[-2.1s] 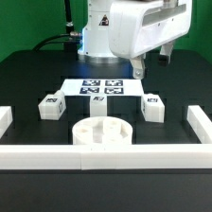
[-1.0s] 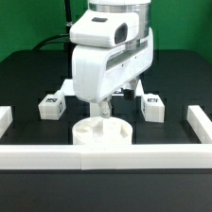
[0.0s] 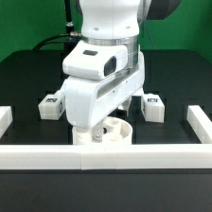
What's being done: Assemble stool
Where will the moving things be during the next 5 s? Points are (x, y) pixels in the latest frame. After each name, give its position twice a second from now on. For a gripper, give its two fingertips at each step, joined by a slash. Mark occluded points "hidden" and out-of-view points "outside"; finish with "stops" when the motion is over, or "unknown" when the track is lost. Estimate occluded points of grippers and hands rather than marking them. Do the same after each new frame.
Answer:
round white stool seat: (102, 134) (103, 133) (110, 133) (126, 133) (161, 134) (173, 134) (173, 134) (171, 134) stops
gripper: (101, 136)/(119, 120) (105, 134)/(116, 124) (106, 133)/(115, 125) (119, 133)/(127, 125) (167, 134)/(172, 126) (174, 134)/(180, 125) (169, 133)/(179, 117) (168, 108)/(181, 94) (145, 104)/(164, 92) (132, 105)/(161, 97) (132, 105)/(167, 101)

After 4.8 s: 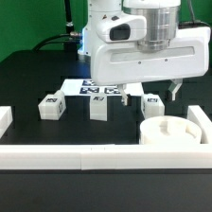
white stool leg with tags: (153, 108) (153, 108) (153, 108) hidden hidden hidden hidden hidden (157, 90) (160, 84) (164, 89)
gripper: (131, 105)/(165, 101) (135, 103)/(171, 102) (133, 104)/(169, 103) (134, 103)/(169, 102) (134, 105)/(168, 104) (135, 110)/(168, 109) (144, 111)/(160, 110) (145, 99)/(161, 98) (147, 94)/(165, 93) (150, 86)/(169, 84) (152, 88)/(172, 86)

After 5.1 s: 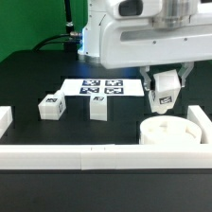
white stool leg with tags: (165, 91) (173, 89) (180, 96) (189, 101) (192, 105) (191, 108) (188, 113) (191, 115) stops
gripper: (155, 88)/(175, 86) (162, 82)/(183, 80) (172, 90)/(191, 88) (184, 93)/(200, 91) (186, 96)/(202, 95) (184, 99)/(200, 97) (181, 105)/(196, 103) (182, 108)/(198, 106) (176, 101)/(206, 97) (178, 85)/(210, 80) (186, 89)/outside

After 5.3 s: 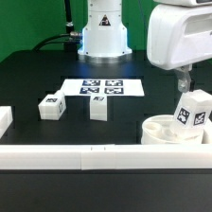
white stool leg with tags: (192, 116) (192, 116) (192, 116) (192, 116) (192, 116) (191, 116) (191, 116) (192, 116) (192, 117) (193, 117) (197, 118)
gripper: (190, 90)/outside (196, 94)/outside (204, 100)/(198, 86) (208, 102)/(187, 87) (210, 111)/(175, 97) (198, 107)/(180, 100) (194, 108)/(182, 99) (188, 107)/(187, 99) (184, 106)/(192, 100) (183, 104)/(202, 101) (186, 104)/(208, 103)

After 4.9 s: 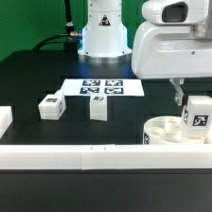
white stool leg with tags: (196, 118) (196, 117) (193, 117) (192, 116) stops
gripper: (186, 104)/(208, 103) (187, 103)/(210, 105) (191, 101)/(209, 107) (195, 100)/(210, 107) (190, 85)/outside (191, 85)/outside (190, 89)/outside (193, 94)/outside (197, 101)/(208, 87) (202, 104)/(198, 90) (204, 111)/(187, 95)

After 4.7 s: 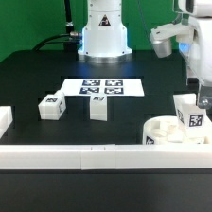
round white stool seat: (174, 134) (174, 134) (174, 134) (174, 134) (174, 134) (174, 134) (174, 134) (174, 134) (173, 133) (172, 132) (171, 130)
white stool leg with tags: (191, 117) (191, 117) (190, 116) (191, 116) (193, 115) (194, 115) (196, 115) (197, 116) (198, 116) stops
gripper: (203, 106)/(192, 91) (202, 114)/(186, 98) (197, 110)/(190, 101) (191, 109)/(196, 101) (189, 107)/(202, 102) (186, 105)/(206, 103) (187, 104)/(209, 105) (189, 103)/(210, 106) (195, 102)/(209, 108) (199, 101)/(209, 108) (206, 102)/(204, 109)

